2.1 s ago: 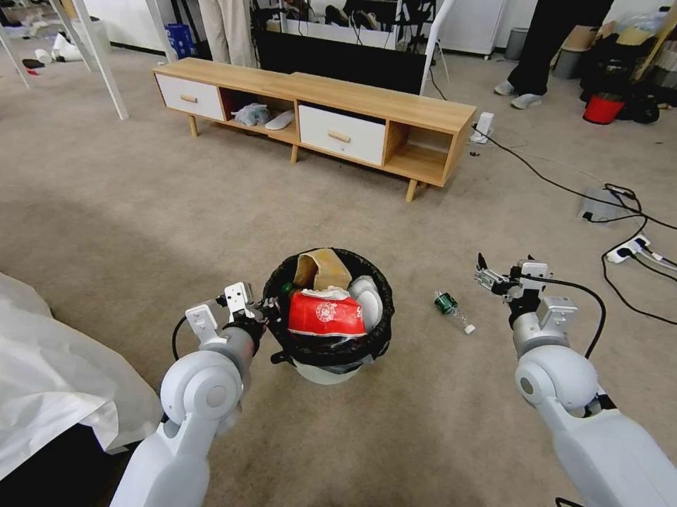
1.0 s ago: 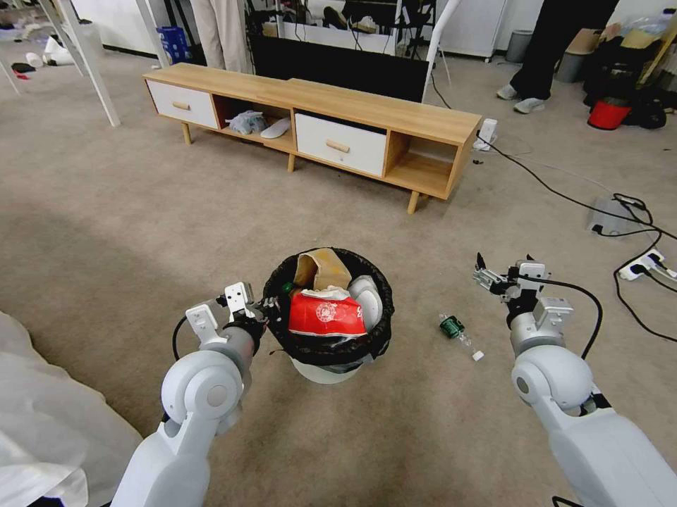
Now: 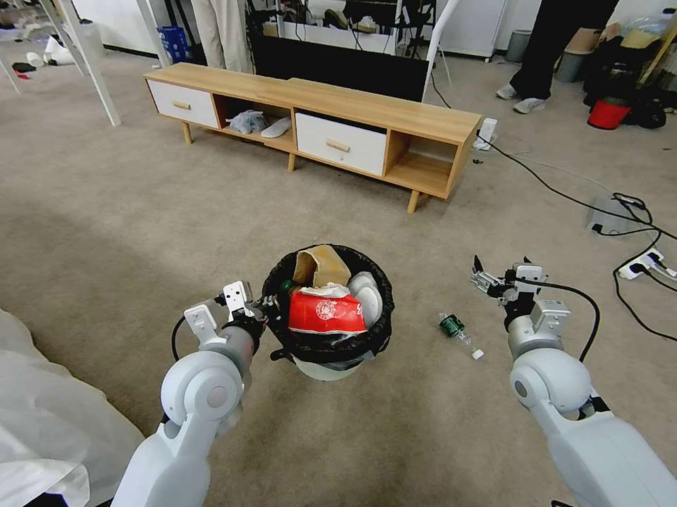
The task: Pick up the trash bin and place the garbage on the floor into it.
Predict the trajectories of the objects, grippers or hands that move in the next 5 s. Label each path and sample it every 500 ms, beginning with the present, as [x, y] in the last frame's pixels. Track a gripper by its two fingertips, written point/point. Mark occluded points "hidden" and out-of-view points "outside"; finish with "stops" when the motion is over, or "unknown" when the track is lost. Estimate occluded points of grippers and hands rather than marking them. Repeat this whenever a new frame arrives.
plastic bottle with green label: [459, 334] [457, 333] [456, 333] [443, 333] [440, 333] [436, 333] [437, 338] [439, 351] [442, 361] [447, 379] [447, 379]

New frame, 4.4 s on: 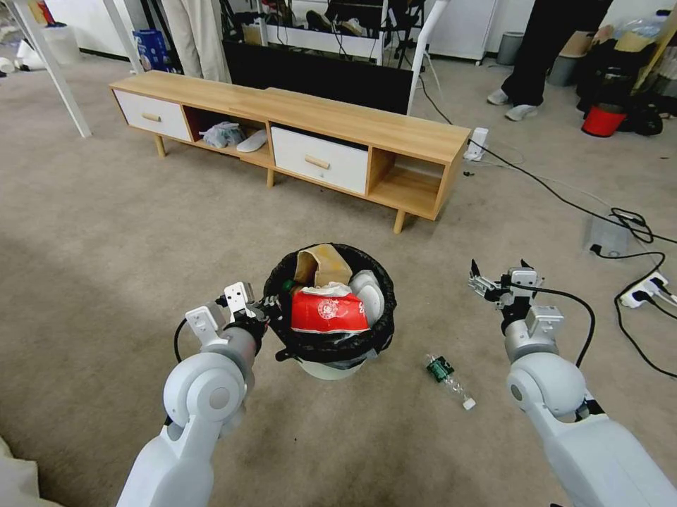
plastic bottle with green label: [447, 379] [447, 379] [447, 379] [447, 379] [447, 379] [447, 379] [447, 379] [448, 379] [449, 378] [452, 360] [456, 329]
robot's right gripper: [523, 263]/[474, 261] [523, 262]/[475, 262] [514, 303]/[471, 311] [492, 346]/[458, 362] [494, 350]/[465, 371] [482, 353]/[455, 375] [469, 355]/[444, 376] [465, 362]/[440, 382] [457, 364]/[437, 380] [451, 369]/[444, 375] [456, 357]/[452, 360]

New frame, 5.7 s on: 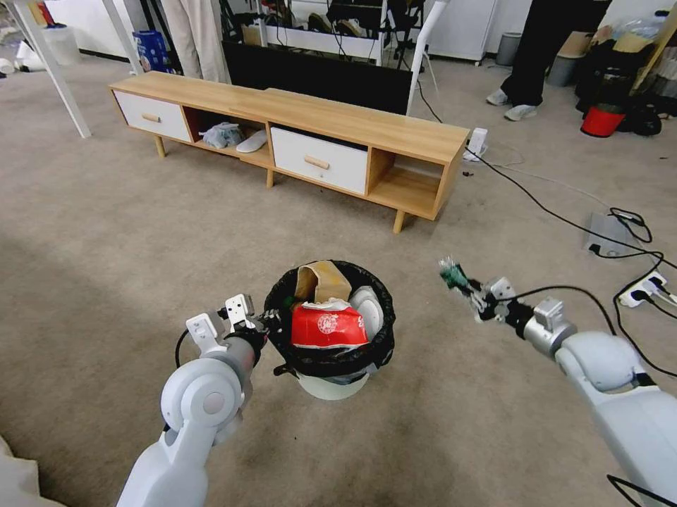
trash bin with black liner: [330, 327] [333, 338] [338, 346] [345, 347] [352, 350] [362, 354] [371, 355] stops
plastic bottle with green label: [461, 286] [441, 258] [412, 258] [395, 273] [376, 290] [369, 297] [376, 303] [376, 315] [371, 311] stops
robot's left gripper: [276, 309]/[278, 308] [281, 320]/[283, 319] [283, 324]/[285, 324] [292, 323]/[294, 322] [299, 325]/[301, 324] [310, 328]/[312, 327] [318, 328]/[320, 327] stops
robot's right gripper: [462, 280]/[458, 283] [452, 248]/[447, 253] [416, 256]/[412, 262] [404, 270]/[401, 276] [379, 291]/[377, 298] [374, 294]/[372, 300] [383, 298]/[381, 304] [381, 313]/[379, 319] [378, 310]/[376, 316] [383, 296]/[371, 325] [390, 287]/[371, 332]

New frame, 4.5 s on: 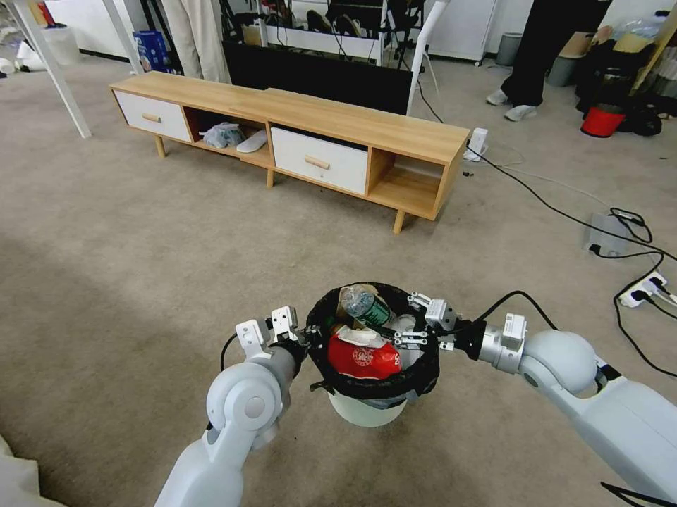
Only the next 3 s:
trash bin with black liner: [371, 353] [368, 352] [364, 350] [355, 345] [350, 340] stops
plastic bottle with green label: [371, 313] [368, 312] [363, 311] [354, 306] [349, 303] stops
robot's left gripper: [317, 326]/[319, 325] [317, 327]/[319, 326] [310, 325]/[312, 324] [302, 321]/[304, 320] [295, 317]/[297, 316] stops
robot's right gripper: [383, 296]/[371, 325] [390, 287]/[371, 332] [396, 271]/[376, 317] [428, 215]/[398, 263] [507, 196]/[458, 216] [522, 245]/[472, 252] [520, 246]/[470, 253]

